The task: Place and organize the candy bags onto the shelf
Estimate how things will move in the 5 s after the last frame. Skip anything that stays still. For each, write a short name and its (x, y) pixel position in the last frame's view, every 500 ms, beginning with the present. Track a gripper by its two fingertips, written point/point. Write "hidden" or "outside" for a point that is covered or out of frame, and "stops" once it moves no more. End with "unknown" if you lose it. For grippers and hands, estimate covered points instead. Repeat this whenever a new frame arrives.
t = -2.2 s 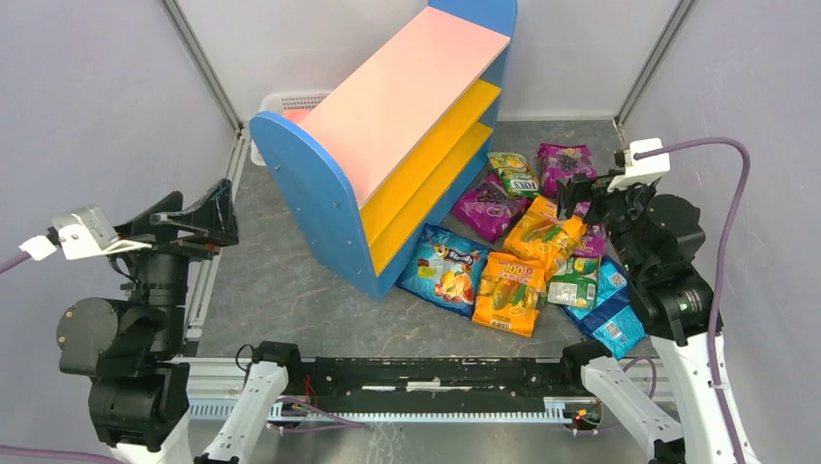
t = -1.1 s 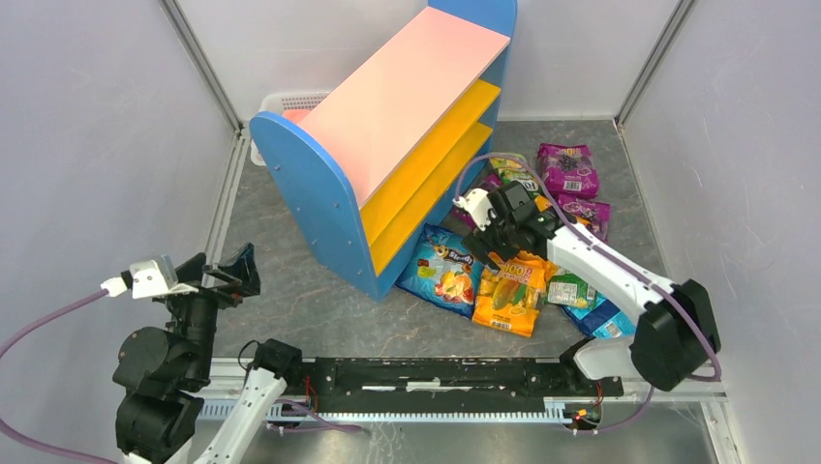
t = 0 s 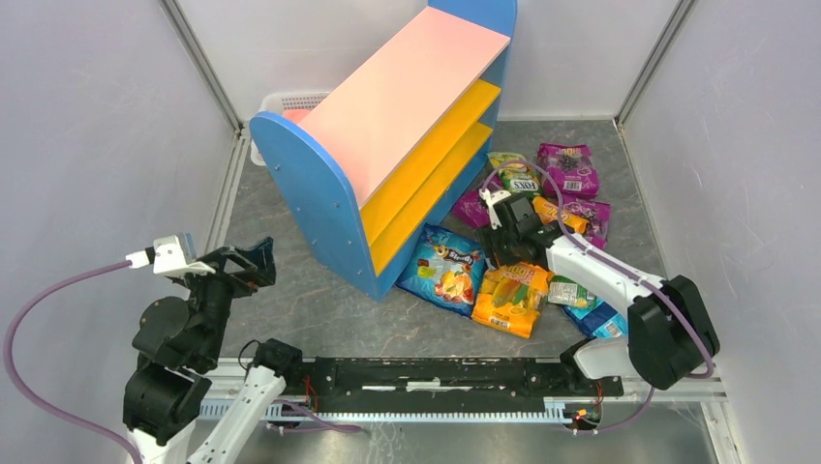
orange candy bag: (512, 297) (516, 295) (503, 272) (484, 245) (486, 235) (484, 232) (479, 233) (458, 239) stops
robot's left gripper: (226, 247)/(269, 237) (242, 244)/(281, 233) (250, 243)/(288, 231) (252, 246)/(288, 234) (251, 249)/(286, 237) (258, 251)/(293, 239) (265, 244)/(300, 234) stops
robot's right gripper: (491, 262)/(515, 252) (506, 256)/(506, 256) (497, 233)/(497, 233) (477, 201)/(477, 201) (496, 190)/(500, 193) (492, 199)/(524, 196) (487, 225)/(514, 219) (465, 250)/(488, 245) (462, 244)/(482, 252) (459, 247)/(473, 256) (466, 248)/(474, 254)

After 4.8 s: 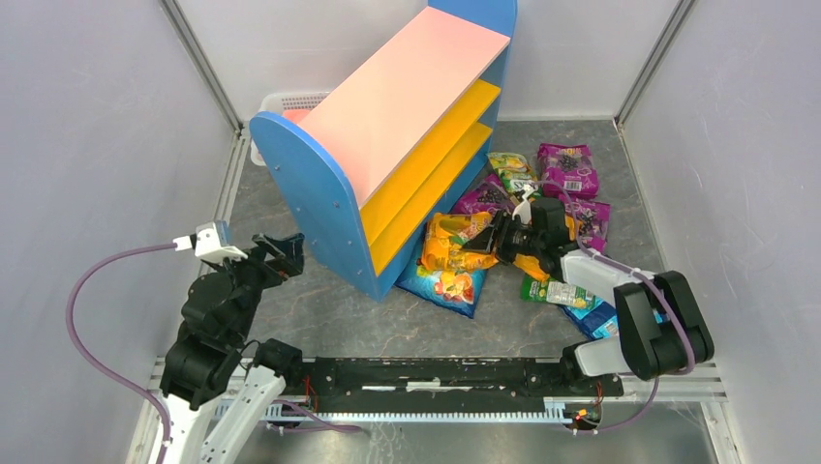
orange candy bag: (459, 241) (469, 240) (487, 172) (507, 47) (480, 35) (458, 27) (448, 22) (450, 22) stops
robot's right gripper: (464, 248)/(472, 255) (474, 249)/(481, 255) (506, 188)/(512, 194) (510, 57)/(515, 64) (451, 30)/(455, 39) (451, 22)/(456, 31) (451, 16)/(461, 31) (456, 12)/(474, 32) (463, 21)/(490, 41) (513, 144)/(553, 141) (523, 237)/(563, 232)

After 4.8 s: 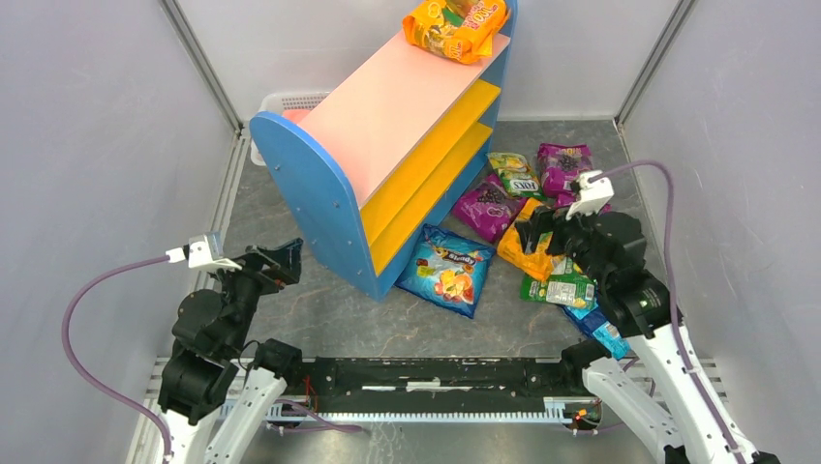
orange candy bag: (539, 240) (538, 240) (536, 240) (529, 246) (518, 258) (519, 258) (517, 259) (513, 261) (509, 235) (505, 154) (501, 72)
robot's right gripper: (517, 222)/(556, 215) (531, 238)/(569, 235) (548, 207)/(584, 212) (529, 234)/(559, 240) (523, 258)/(552, 266) (520, 254)/(547, 264) (514, 258)/(536, 267) (511, 262)/(521, 269) (514, 261)/(521, 267) (530, 213)/(534, 220) (522, 79)/(522, 85)

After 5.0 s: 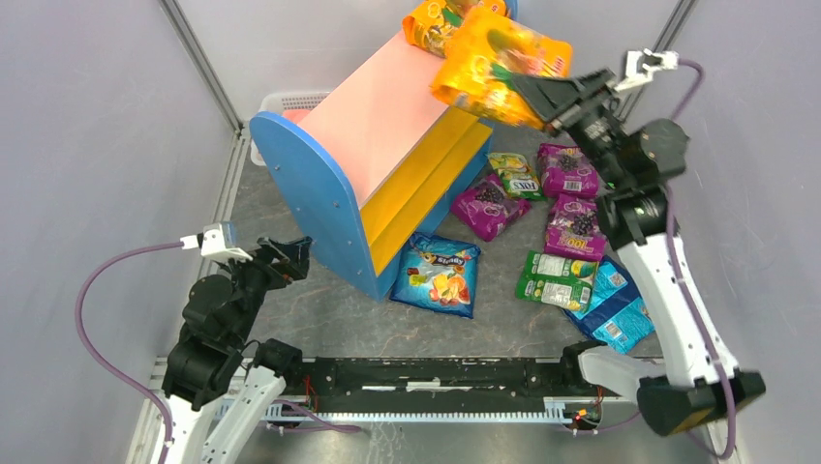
orange candy bag: (500, 67) (441, 63) (408, 58) (413, 55) (415, 62) (416, 64) (409, 66) stops
robot's right gripper: (514, 74)/(514, 81) (398, 54)/(404, 63) (411, 56)/(418, 67) (410, 36)/(424, 61) (426, 56)/(454, 82) (432, 81)/(453, 95) (422, 82)/(432, 90) (419, 99)/(450, 114) (515, 232)/(552, 229) (477, 282)/(511, 275) (470, 267)/(495, 267)

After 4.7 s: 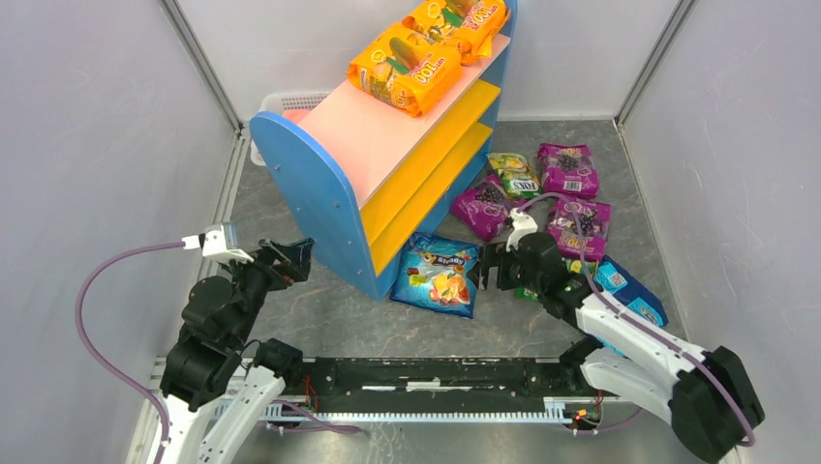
blue fruit candy bag: (436, 273) (435, 274) (434, 275) (434, 277) (465, 251) (459, 236) (453, 248) (450, 247) (447, 246) (449, 251) (473, 252)
robot's right gripper: (469, 274)/(499, 270) (465, 264)/(487, 267) (458, 259)/(470, 262) (464, 262)/(464, 262) (481, 220)/(481, 220) (472, 185)/(498, 179) (481, 274)/(504, 280) (465, 269)/(479, 285) (458, 252)/(466, 268) (465, 257)/(468, 260) (487, 259)/(492, 261)

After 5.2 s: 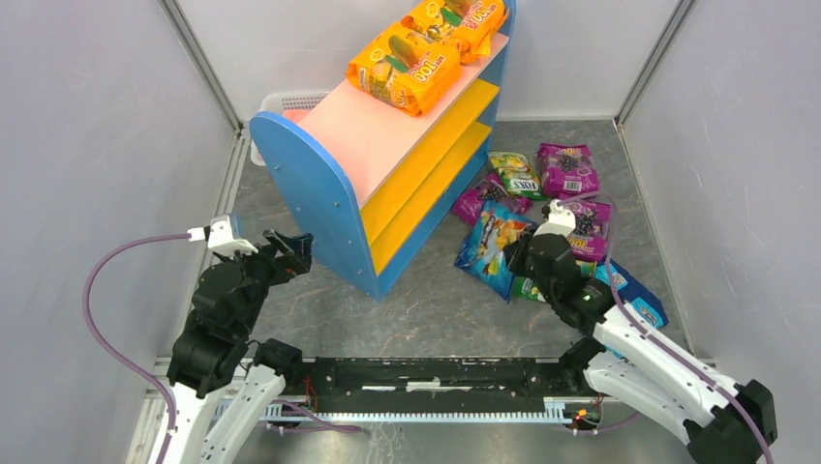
blue fruit candy bag: (496, 249) (533, 186) (486, 133) (472, 130) (457, 131) (444, 136) (445, 115) (448, 106) (452, 102) stops
robot's right gripper: (507, 246)/(512, 247) (537, 184)/(543, 185) (502, 121)/(507, 122) (483, 104)/(485, 106) (467, 109)/(468, 111) (454, 125)/(455, 127) (456, 98)/(457, 101) (466, 85)/(468, 88) (470, 98)/(486, 109) (489, 233)/(516, 232) (488, 219)/(518, 217)

